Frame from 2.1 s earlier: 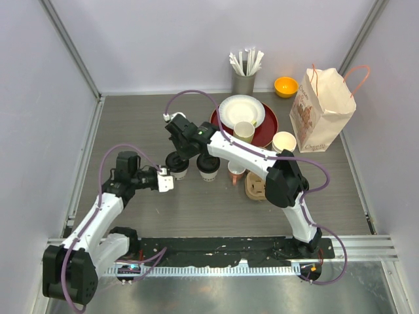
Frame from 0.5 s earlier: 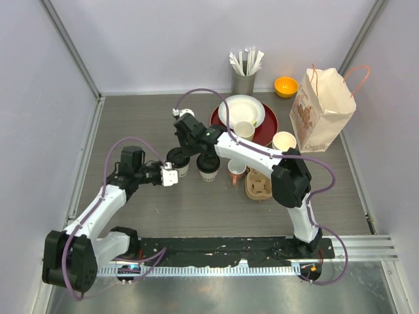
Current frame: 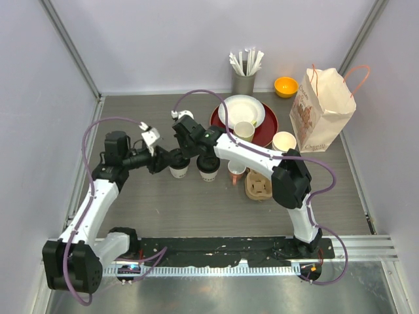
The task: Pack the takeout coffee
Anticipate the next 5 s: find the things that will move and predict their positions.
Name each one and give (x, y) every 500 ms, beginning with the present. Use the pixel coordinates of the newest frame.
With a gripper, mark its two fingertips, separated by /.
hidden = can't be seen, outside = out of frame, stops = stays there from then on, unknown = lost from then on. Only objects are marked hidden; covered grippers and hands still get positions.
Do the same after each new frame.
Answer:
robot's left gripper: (171, 155)/(175, 160) (159, 152)/(166, 152) (156, 151)/(162, 151) (156, 154)/(159, 154) (159, 160)/(162, 160) (160, 165)/(162, 164) stops
robot's right gripper: (185, 154)/(186, 154) (183, 157)/(184, 157) (179, 158)/(184, 155) (191, 154)/(194, 153) (186, 161)/(190, 160) (186, 163)/(191, 162) (183, 167)/(189, 165) (184, 166)/(187, 165) (184, 167)/(185, 167) stops

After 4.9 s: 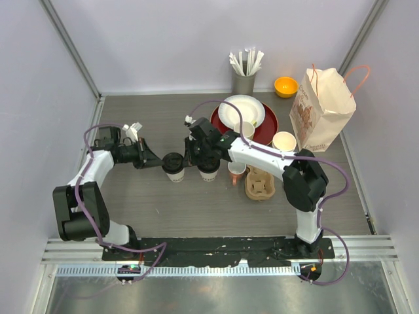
paper bag with orange handles: (321, 110) (321, 110) (321, 110) (321, 110) (321, 110) (321, 110) (326, 112) (343, 83) (266, 80) (184, 122) (182, 176)
robot's left gripper: (163, 163)/(164, 163) (159, 158)/(160, 157) (155, 155)/(158, 153) (152, 162)/(157, 159) (139, 156)/(151, 151) (137, 157)/(149, 151) (138, 157)/(149, 151) (139, 157)/(149, 151) (133, 151)/(144, 146) (123, 152)/(133, 146) (118, 154)/(129, 147)
robot's right gripper: (184, 167)/(184, 167) (182, 164)/(182, 164) (183, 161)/(189, 159) (189, 149)/(200, 145) (268, 98)/(291, 99) (310, 96)/(332, 98) (317, 103)/(318, 103) (329, 85)/(329, 85) (253, 65)/(253, 65) (190, 130)/(190, 130) (191, 189)/(191, 189)

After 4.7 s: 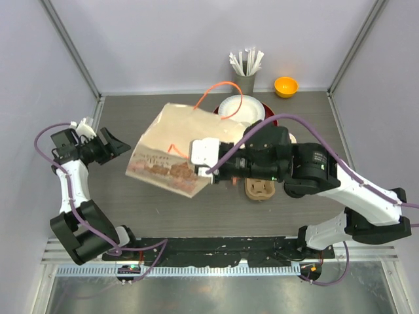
paper bag with orange handles: (182, 148) (183, 195) (185, 204) (182, 206) (176, 198) (174, 196) stops
robot's left gripper: (119, 153)/(129, 146) (118, 154)/(129, 147) (118, 154)/(128, 147) (119, 154)/(129, 147) (119, 154)/(129, 147) (120, 154)/(130, 147) (119, 148)/(128, 142) (125, 139)/(137, 137) stops
robot's right gripper: (191, 159)/(191, 159) (193, 196)/(193, 196) (187, 204)/(187, 204) (183, 205)/(183, 205) (182, 207)/(182, 207) (183, 212)/(180, 203) (171, 205)/(172, 178) (223, 120)/(239, 113) (257, 163)/(272, 157) (255, 170)/(261, 156) (262, 177)/(262, 164)

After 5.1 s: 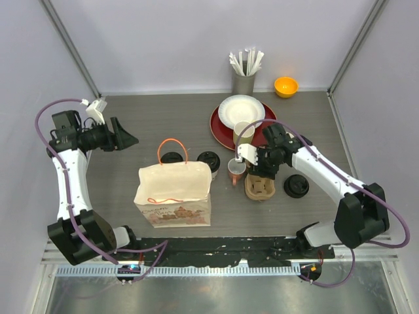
brown cardboard cup carrier: (259, 173) (259, 172) (260, 171) (260, 169) (261, 160) (256, 145) (246, 130) (236, 117) (234, 121) (233, 127) (232, 127)
robot's left gripper: (127, 140)/(138, 139) (127, 140)/(138, 140) (127, 140)/(138, 140) (127, 140)/(138, 140) (127, 141)/(138, 140) (127, 139)/(138, 139) (140, 124)/(151, 139) (157, 146)/(164, 164) (146, 131)/(156, 148) (149, 153)/(160, 171) (161, 169)/(161, 170)
robot's right gripper: (262, 176)/(262, 164) (259, 175)/(259, 166) (260, 172)/(259, 168) (260, 167)/(260, 165) (261, 160)/(261, 160) (267, 118)/(268, 117) (245, 113)/(246, 113) (243, 116)/(244, 115) (241, 120)/(241, 119) (240, 125)/(241, 124) (239, 126)/(240, 126)

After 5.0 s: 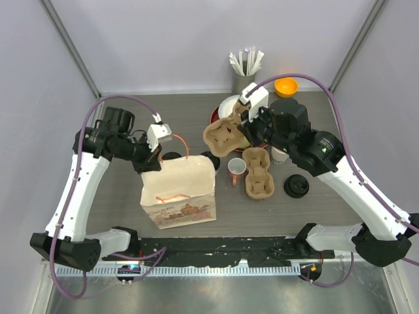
white coffee cup with black lid: (172, 166) hidden hidden (174, 164) (174, 164) (175, 164) (184, 168) (188, 169) (190, 171) stops
paper bag with orange handles: (179, 191) (186, 175) (185, 155) (147, 116) (130, 130) (137, 150) (147, 156) (150, 157) (152, 159) (155, 162) (155, 163)
brown cardboard cup carrier: (232, 128) (243, 116) (251, 105) (243, 94) (240, 91) (238, 93) (232, 95) (213, 86) (184, 106) (155, 136) (154, 149)
robot's left gripper: (161, 168)/(161, 168) (164, 152)/(164, 153) (161, 145)/(161, 145) (117, 106)/(117, 106) (101, 124)/(102, 124) (113, 147)/(113, 147) (123, 150)/(124, 150) (127, 150)/(127, 150) (133, 150)/(133, 150) stops
robot's right gripper: (239, 126)/(240, 126) (245, 120)/(246, 120) (262, 104)/(262, 104) (250, 89)/(251, 88) (248, 88)/(249, 88) (244, 91)/(245, 91) (240, 93)/(241, 93) (224, 89)/(224, 88) (165, 97)/(165, 97) (157, 130)/(158, 130) (160, 144)/(160, 144)

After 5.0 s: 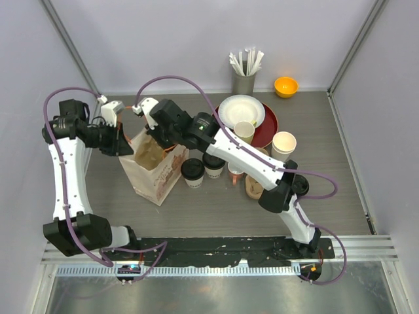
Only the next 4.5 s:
white coffee cup with black lid: (192, 173) (194, 174) (194, 174) (194, 174) (194, 174) (194, 174) (195, 176) (196, 178) (198, 180) (205, 184)
paper bag with orange handles: (155, 163) (155, 164) (155, 162) (154, 159) (151, 159) (149, 159) (151, 161) (154, 164) (157, 167) (160, 172)
brown cardboard cup carrier: (155, 148) (150, 156) (152, 157) (154, 157) (152, 160) (150, 162) (152, 165) (155, 168) (158, 171) hidden
robot's right gripper: (160, 144)/(160, 143) (153, 152)/(154, 152) (160, 150)/(160, 150) (159, 160)/(160, 159) (157, 161)/(158, 161) (154, 165)/(155, 164) (154, 168)/(162, 161) (151, 167)/(161, 156) (148, 162)/(159, 150) (146, 158)/(157, 145)

